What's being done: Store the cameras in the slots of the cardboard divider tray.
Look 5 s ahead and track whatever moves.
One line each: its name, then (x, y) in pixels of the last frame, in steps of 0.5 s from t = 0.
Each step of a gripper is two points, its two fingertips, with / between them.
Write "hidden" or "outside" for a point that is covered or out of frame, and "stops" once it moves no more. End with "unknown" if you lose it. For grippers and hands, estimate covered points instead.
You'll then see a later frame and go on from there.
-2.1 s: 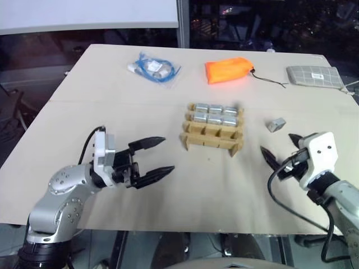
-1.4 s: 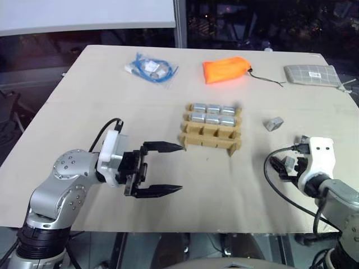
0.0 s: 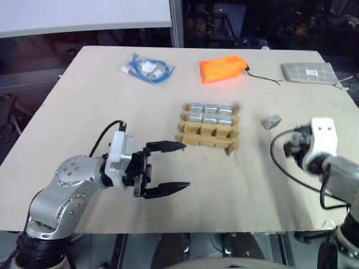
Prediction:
small silver camera: (292, 147) (214, 126) (189, 122) (193, 128) (194, 129) (196, 129) (197, 129) (196, 129) (194, 129) hidden hidden
small silver camera: hidden (305, 141) (304, 141) (304, 141) (306, 142) (310, 143) (309, 143) (306, 141) (252, 127) (216, 127) (209, 118)
left gripper: (186, 146)/(191, 183) (157, 143)/(168, 171) (138, 143)/(154, 166) (135, 143)/(153, 165) (147, 138)/(164, 164) (166, 133)/(180, 161) (167, 134)/(180, 161) (170, 130)/(184, 153) (190, 124)/(201, 134) (210, 124)/(215, 129) (208, 117)/(212, 123)
right gripper: (285, 149)/(297, 142) (207, 130)/(214, 120) (182, 127)/(184, 116) (185, 133)/(187, 117) (223, 127)/(233, 108) (287, 125)/(311, 117) (296, 136)/(320, 134) (297, 139)/(314, 136) (246, 134)/(257, 119) (210, 138)/(220, 117) (217, 141)/(231, 117)

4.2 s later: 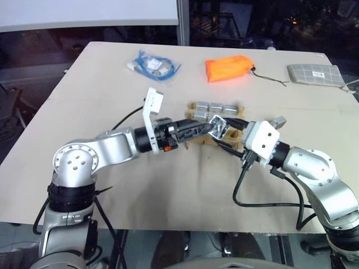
small silver camera: (218, 127) (214, 126) (203, 111) (211, 116) (218, 121) (218, 122) (216, 124) stops
left gripper: (208, 123)/(213, 128) (211, 125)/(216, 129) (203, 108)/(207, 116) (210, 113)/(214, 122) (217, 116)/(221, 125) (218, 117)/(221, 127) (215, 117)/(216, 133) (216, 114)/(215, 135) (216, 116)/(217, 131) (214, 118)/(216, 129) (214, 118)/(214, 129)
right gripper: (213, 138)/(222, 118) (208, 138)/(218, 116) (226, 145)/(244, 119) (239, 153)/(262, 127) (248, 156)/(273, 132) (254, 153)/(275, 128) (260, 151)/(277, 125) (265, 149)/(283, 124) (267, 149)/(286, 125) (267, 151)/(287, 128) (267, 152)/(287, 130)

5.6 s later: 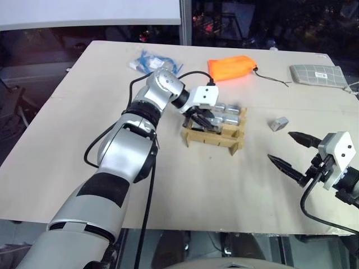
left gripper: (215, 118)/(215, 129) (220, 104)/(218, 125) (204, 98)/(209, 119) (205, 100)/(211, 123) (211, 101)/(217, 124) (198, 106)/(204, 130) (190, 120)/(200, 145) (189, 127)/(200, 153) (189, 131)/(200, 158) (188, 133)/(199, 160) (187, 134)/(199, 161)
right gripper: (268, 155)/(288, 132) (267, 155)/(288, 133) (269, 146)/(291, 127) (266, 146)/(288, 129) (268, 149)/(292, 133) (268, 137)/(292, 123) (270, 124)/(292, 113) (272, 125)/(287, 110) (274, 131)/(280, 109) (275, 133)/(277, 109) (272, 127)/(277, 114)

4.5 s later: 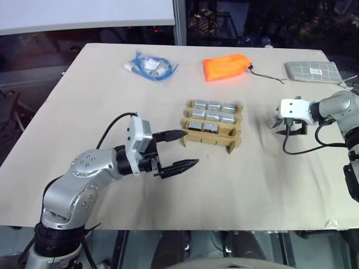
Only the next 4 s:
small silver camera: (276, 121) (276, 122) (271, 121) (254, 120) (236, 118) (228, 122) (226, 126) (226, 130) (226, 132)
left gripper: (188, 133)/(199, 160) (187, 134)/(199, 161) (186, 133)/(197, 161) (177, 133)/(189, 160) (168, 133)/(181, 160) (160, 134)/(175, 159) (158, 133)/(174, 157) (159, 133)/(174, 157) (163, 133)/(178, 157)
right gripper: (275, 133)/(277, 109) (272, 127)/(277, 114) (264, 126)/(273, 115) (247, 124)/(257, 113) (230, 122)/(241, 112) (221, 126)/(233, 116) (219, 130)/(231, 119) (220, 134)/(231, 123) (227, 140)/(230, 116)

